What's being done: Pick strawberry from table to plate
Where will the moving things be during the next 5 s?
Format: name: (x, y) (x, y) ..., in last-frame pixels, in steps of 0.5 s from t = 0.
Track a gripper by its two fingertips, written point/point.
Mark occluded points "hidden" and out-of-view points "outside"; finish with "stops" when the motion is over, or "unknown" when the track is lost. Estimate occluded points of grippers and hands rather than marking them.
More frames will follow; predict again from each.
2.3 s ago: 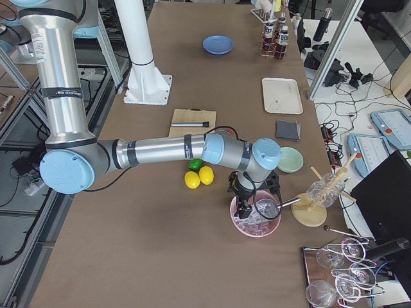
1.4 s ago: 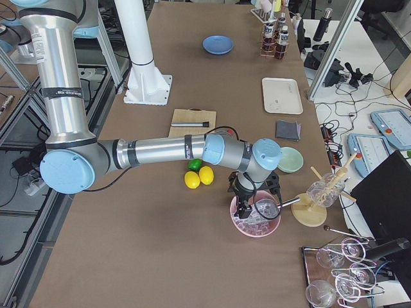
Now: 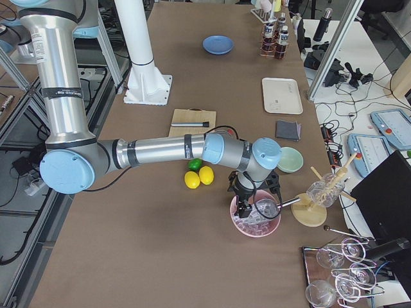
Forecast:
robot's left gripper: outside outside outside outside outside (231, 7)/(230, 11) (226, 24)/(225, 29) (221, 34)/(219, 38) (220, 37)/(219, 41) (220, 39)/(219, 41) (218, 40)/(218, 41)
robot's right gripper: (230, 192)/(237, 214) (230, 191)/(237, 213) (230, 191)/(237, 213) (230, 191)/(237, 213) (230, 190)/(237, 212) (230, 188)/(237, 210) (229, 187)/(236, 209) (229, 186)/(236, 208) (230, 186)/(237, 207) (231, 185)/(238, 207) (233, 182)/(241, 204)

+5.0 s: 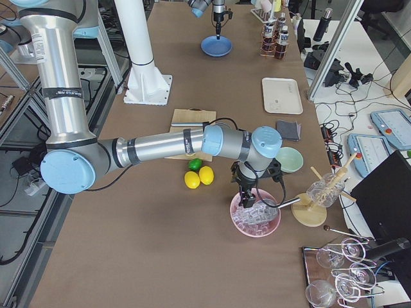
blue plate: (216, 46) (220, 53) (223, 60) (221, 69) (216, 78) (211, 88) stops
robot's left gripper: (218, 40)/(218, 41) (221, 41)/(221, 41) (222, 49)/(222, 49) (216, 65)/(216, 65) (210, 77)/(210, 77) (209, 82)/(209, 82) (211, 81)/(211, 81) (212, 77)/(214, 80) (213, 77)/(214, 80) (214, 76)/(215, 79) (221, 63)/(222, 66)
robot's right gripper: (233, 182)/(241, 204) (239, 168)/(246, 189) (243, 153)/(248, 172) (240, 142)/(244, 159) (236, 137)/(239, 153) (232, 129)/(235, 144) (229, 126)/(232, 139) (227, 126)/(230, 138) (228, 129)/(230, 138) (229, 129)/(230, 133) (232, 113)/(232, 118)

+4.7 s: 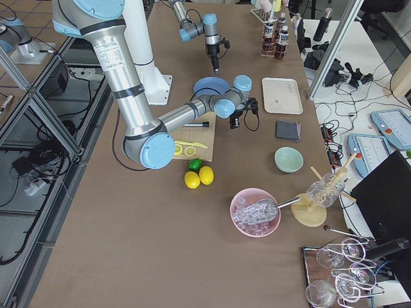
red strawberry: hidden hidden (223, 94) (216, 93) (209, 91) stops
robot's left gripper: (215, 73)/(217, 76) (225, 55)/(226, 59) (231, 38)/(231, 41) (232, 28)/(231, 32) (232, 27)/(231, 31) (232, 27)/(231, 31) (232, 27)/(230, 31) (233, 25)/(232, 29) (237, 12)/(236, 16) (235, 1)/(233, 5) outside/(233, 0)
robot's right gripper: (231, 123)/(232, 128) (230, 104)/(230, 108) (222, 89)/(222, 93) (212, 89)/(212, 93) (210, 89)/(209, 93) (209, 90)/(209, 93) (209, 88)/(209, 94) (221, 81)/(220, 93) (243, 106)/(245, 121) (243, 173)/(249, 193) (235, 208)/(242, 232)

